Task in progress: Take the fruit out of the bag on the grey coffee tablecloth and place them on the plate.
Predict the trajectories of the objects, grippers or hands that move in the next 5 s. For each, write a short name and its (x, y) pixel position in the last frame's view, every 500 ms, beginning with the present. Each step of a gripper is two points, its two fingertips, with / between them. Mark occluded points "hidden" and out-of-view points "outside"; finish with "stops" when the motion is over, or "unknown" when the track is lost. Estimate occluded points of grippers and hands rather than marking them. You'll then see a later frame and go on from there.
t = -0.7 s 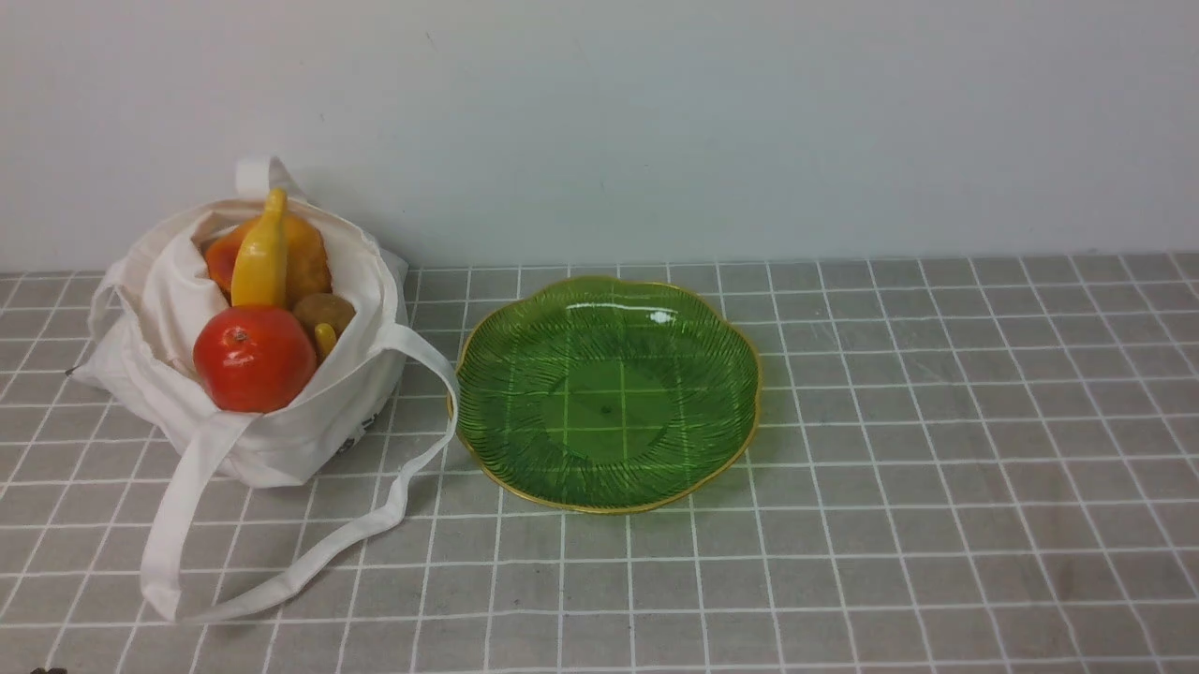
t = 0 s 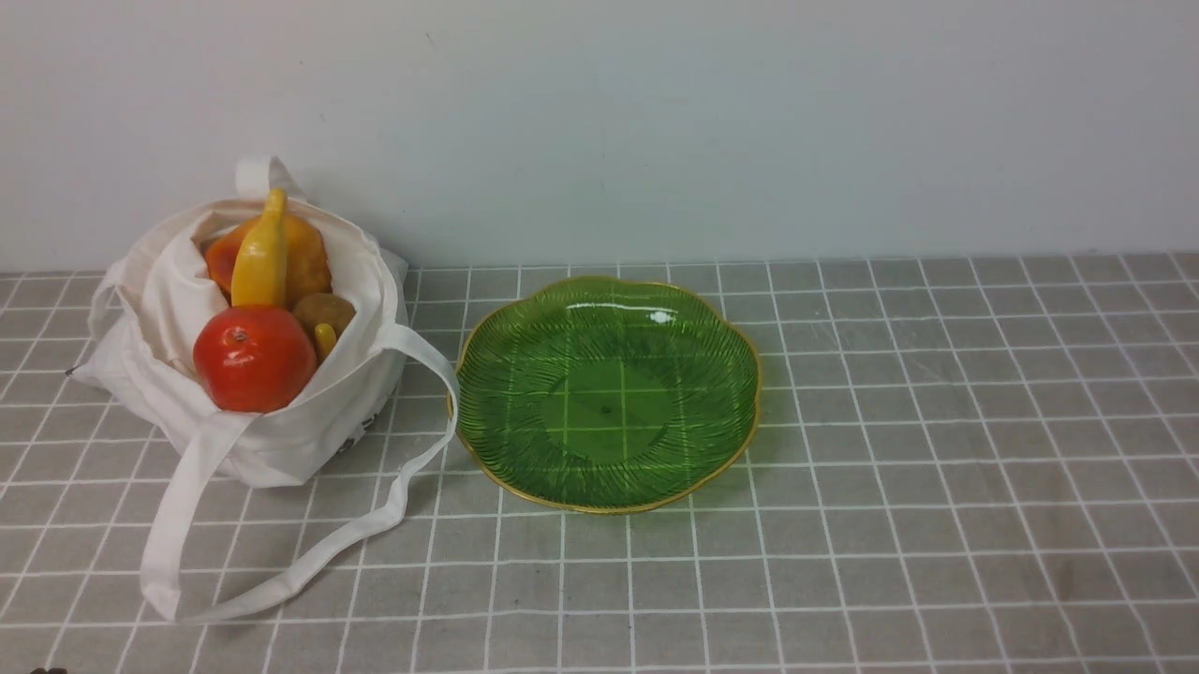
yellow banana: (260, 273) (260, 273) (260, 273) (260, 273) (260, 273) (260, 273) (260, 273) (260, 273) (257, 274) (223, 250) (162, 127)
robot's left gripper: outside outside outside (38, 619)/(38, 619) outside outside (92, 347)/(92, 347) (208, 221)/(230, 222) (224, 226)/(299, 238) (228, 223)/(264, 233) (126, 40)/(173, 55)

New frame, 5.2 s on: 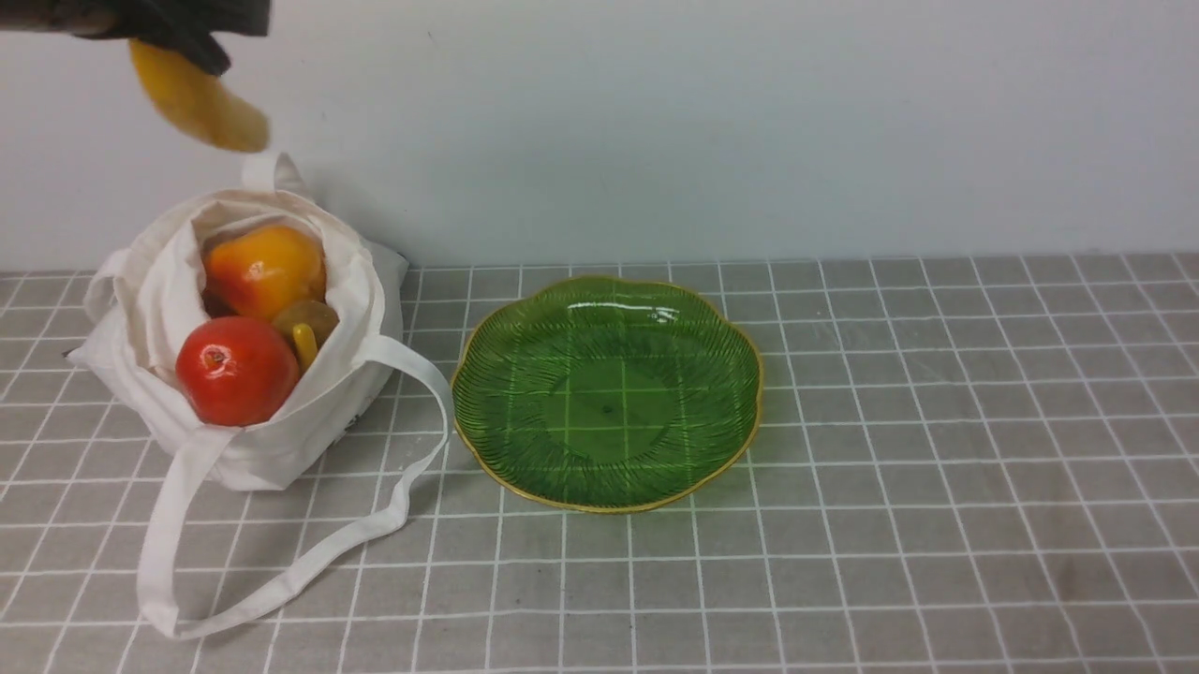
yellow banana: (185, 80) (553, 243) (588, 389) (588, 371) (595, 371) stops
robot's left gripper: outside (566, 173)/(602, 191) (572, 255)/(640, 304) (485, 128)/(510, 139) outside outside outside outside outside stops

